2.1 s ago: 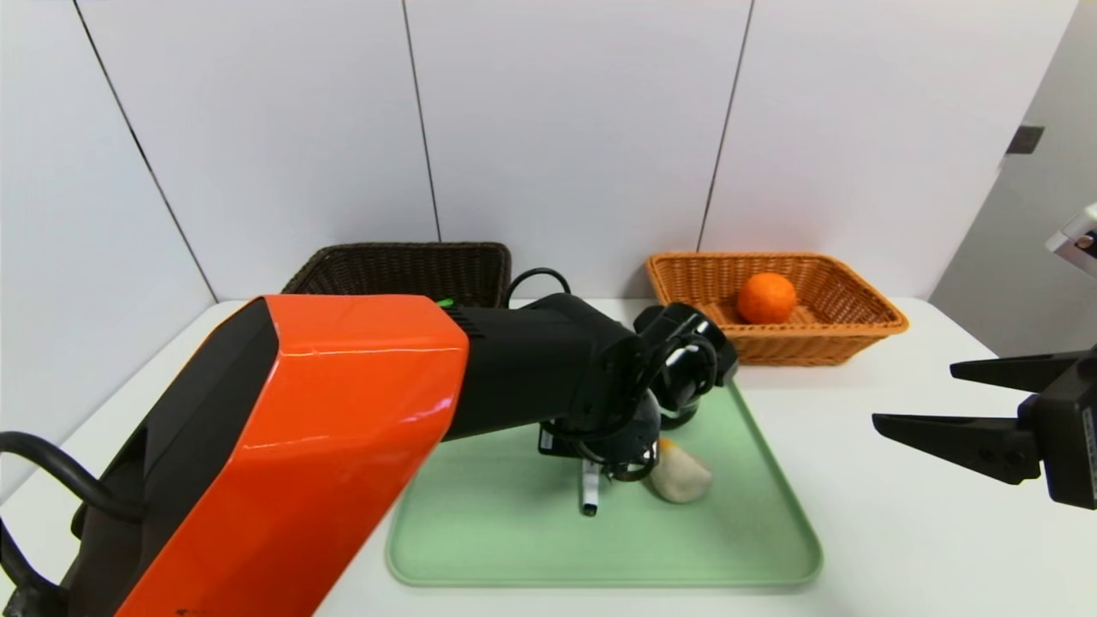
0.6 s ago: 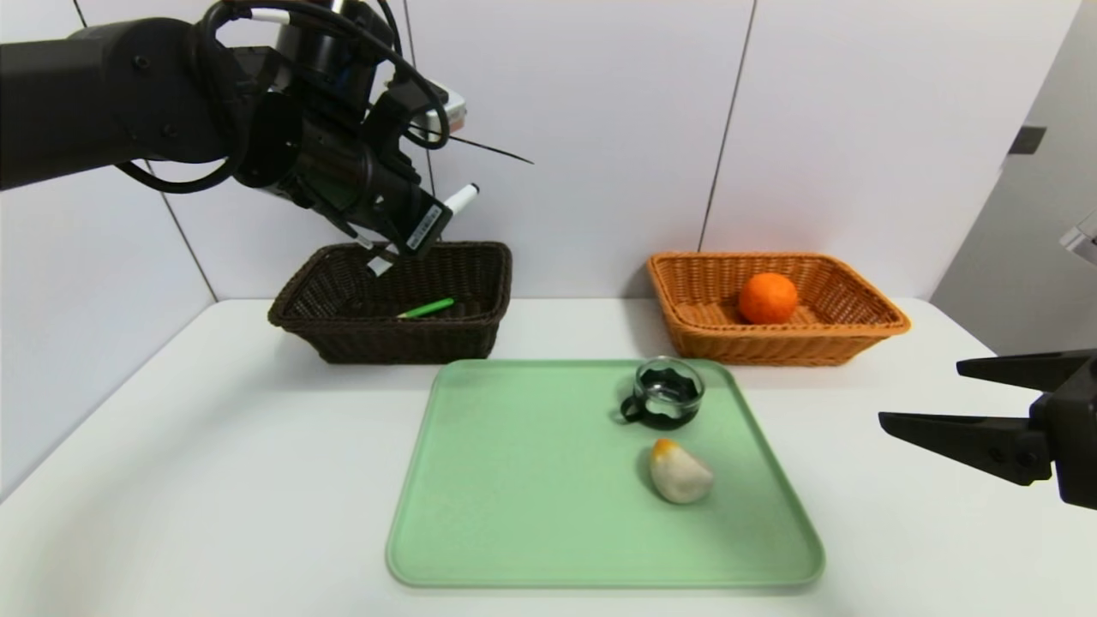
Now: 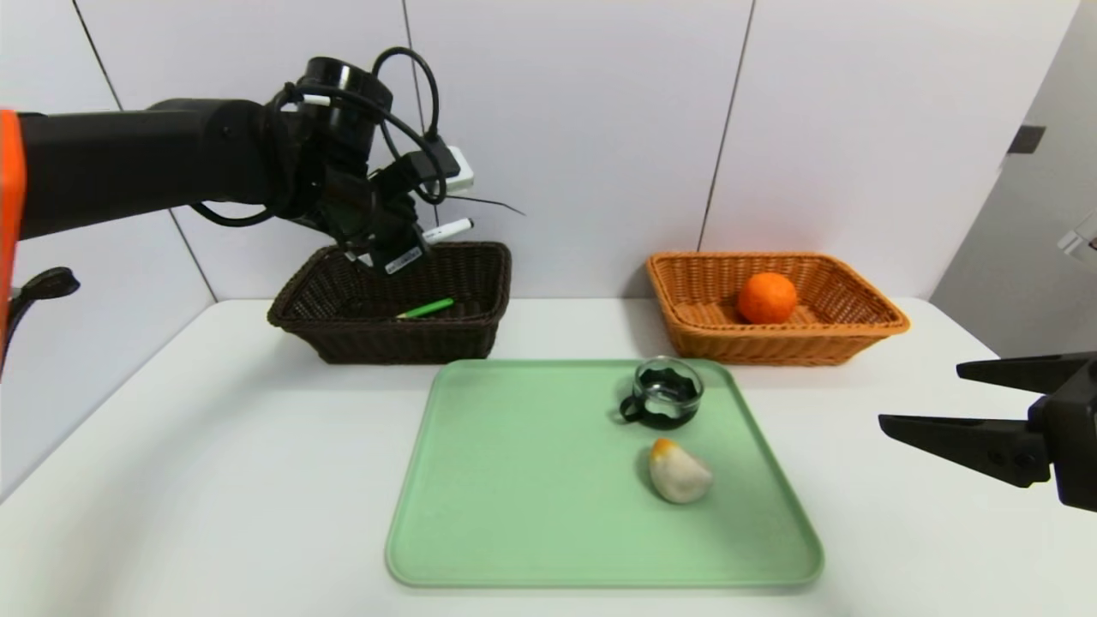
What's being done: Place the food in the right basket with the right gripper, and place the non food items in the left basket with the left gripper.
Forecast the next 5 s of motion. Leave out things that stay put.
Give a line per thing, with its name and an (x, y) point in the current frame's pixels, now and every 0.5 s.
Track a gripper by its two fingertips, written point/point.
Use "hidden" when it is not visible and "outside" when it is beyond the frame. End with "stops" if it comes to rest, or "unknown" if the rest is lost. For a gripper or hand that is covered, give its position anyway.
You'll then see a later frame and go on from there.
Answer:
white marker pen: (417, 242) (412, 269) (417, 317) (422, 320) (423, 320) (423, 320) hidden hidden hidden hidden hidden
white bun with orange tip: (679, 471) (679, 471) (679, 471) (679, 471) (679, 471) (679, 471) (679, 471) (679, 471) (679, 471) (690, 449) (702, 426)
robot's left gripper: (422, 238)/(426, 245) (422, 261)/(425, 268) (415, 259)/(428, 284) (395, 220)/(433, 259) (403, 234)/(473, 256) (438, 312)/(536, 319) (444, 368)/(546, 383) (448, 375)/(551, 395) (450, 377)/(554, 399) stops
robot's right gripper: (890, 425)/(962, 374) (890, 427)/(962, 376) (891, 427)/(963, 376) (894, 426)/(966, 375) (884, 418)/(955, 368) (818, 403)/(883, 359) (755, 428)/(812, 383) (709, 473)/(761, 417) (669, 493)/(719, 436) (672, 495)/(701, 461) (688, 474)/(690, 472)

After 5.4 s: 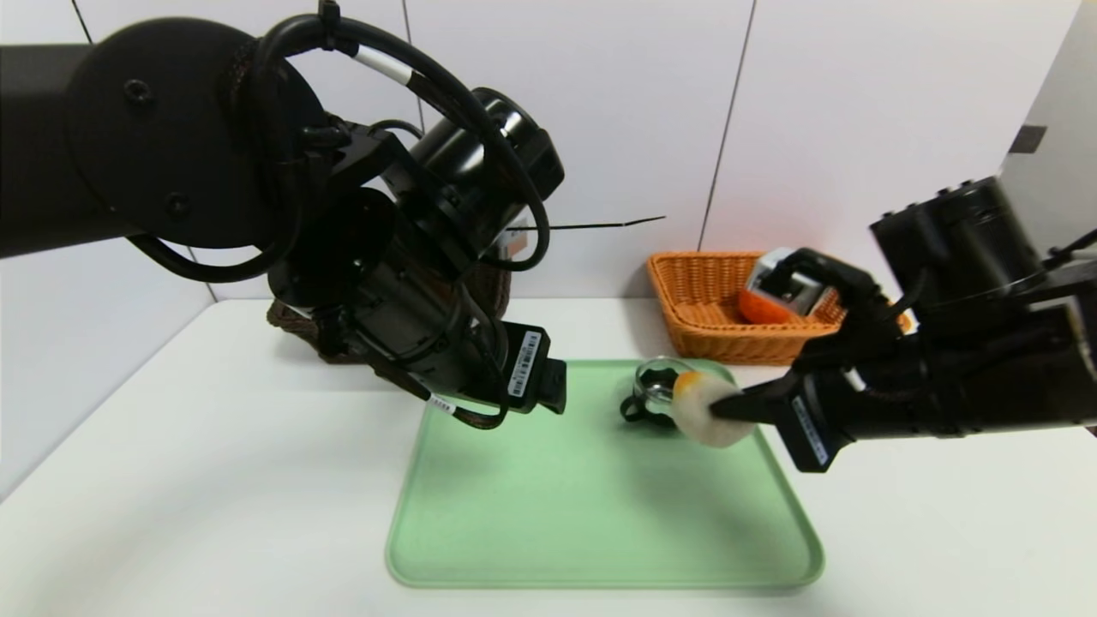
white bun with orange tip: (711, 408) (780, 312) (835, 233) (799, 258) (766, 284) (732, 303) (698, 303) stops
robot's left gripper: (453, 378)/(557, 401) (452, 375)/(557, 398) (452, 374)/(557, 397) (448, 379)/(553, 402) (445, 383)/(550, 407) (446, 382)/(551, 405) (446, 377)/(551, 400) (479, 347)/(584, 363) (538, 343)/(635, 357) (565, 357)/(654, 367) (575, 364)/(659, 374)
robot's right gripper: (718, 421)/(719, 419) (839, 263)/(840, 262) (851, 235)/(852, 234) (809, 263)/(811, 263) (776, 281)/(793, 276) (759, 283)/(803, 272) (768, 266)/(825, 256) (846, 252)/(911, 257) (954, 310)/(1033, 311) (989, 346)/(1070, 342) (1000, 370)/(1080, 364)

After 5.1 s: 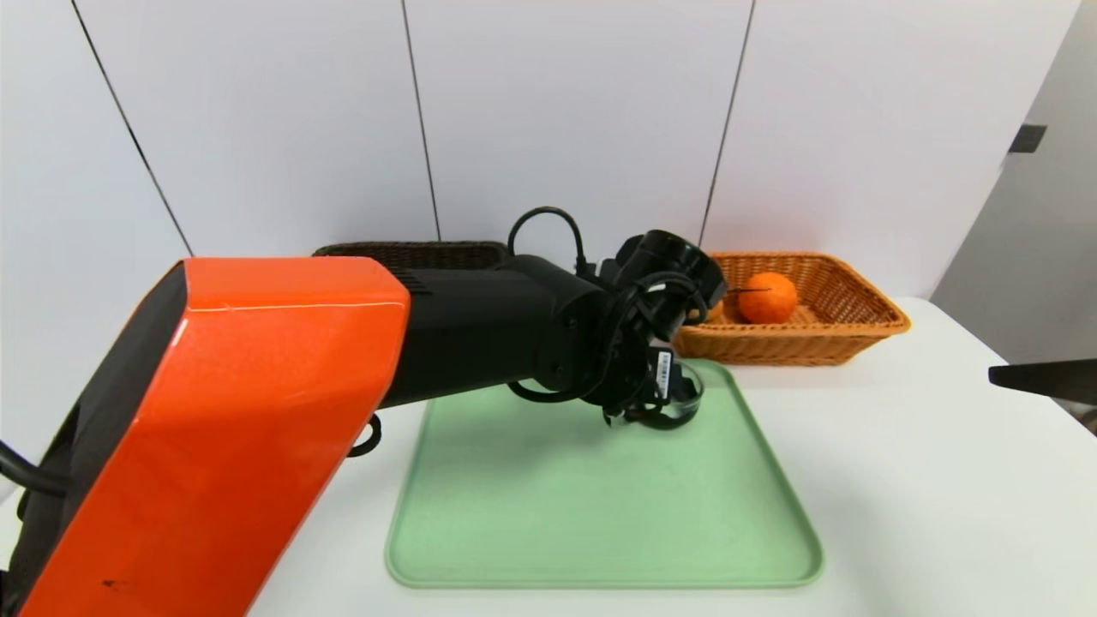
glass cup with black handle: (663, 394) (663, 394) (663, 396) (662, 397) (651, 367) (639, 335) (610, 296) (483, 243) (438, 262) (439, 291) (447, 309)
robot's left gripper: (576, 365)/(659, 375) (581, 372)/(662, 382) (583, 374)/(663, 386) (599, 376)/(646, 383) (620, 381)/(623, 382) (620, 351)/(622, 351) (571, 276)/(574, 277) (444, 228)/(446, 228) (404, 257)/(406, 257) (413, 282)/(415, 282) (399, 285)/(434, 282)
robot's right gripper: (1000, 380)/(1080, 372) (1004, 400)/(1084, 391) (1008, 405)/(1088, 394) (1008, 405)/(1088, 394) (1008, 404)/(1088, 394) (1006, 406)/(1085, 396) (1004, 403)/(1083, 392) (1001, 410)/(1079, 398) stops

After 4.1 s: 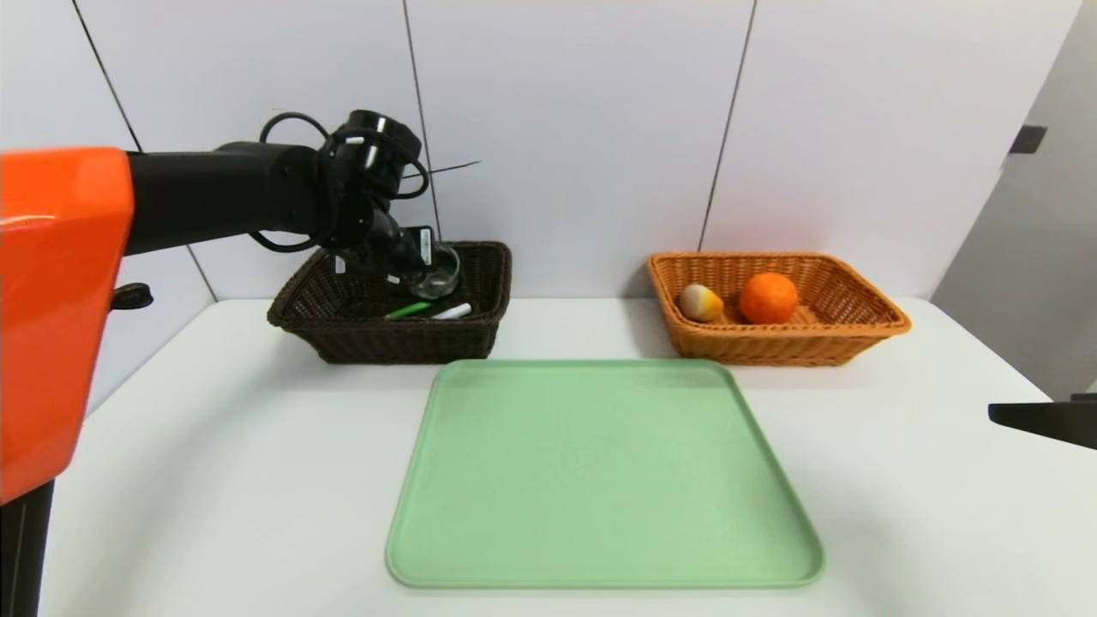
glass cup with black handle: (430, 271) (442, 298) (449, 312) stops
robot's left gripper: (407, 267)/(409, 267) (414, 284)/(416, 284) (392, 280)/(436, 276) (348, 235)/(417, 227) (253, 233)/(350, 215) (114, 375)/(244, 353) outside/(89, 497) outside outside outside outside
robot's right gripper: (1000, 416)/(1078, 404) (998, 416)/(1076, 405) (997, 416)/(1076, 405) (999, 405)/(1077, 393) (993, 402)/(1064, 382) (1059, 482)/outside outside outside outside outside outside

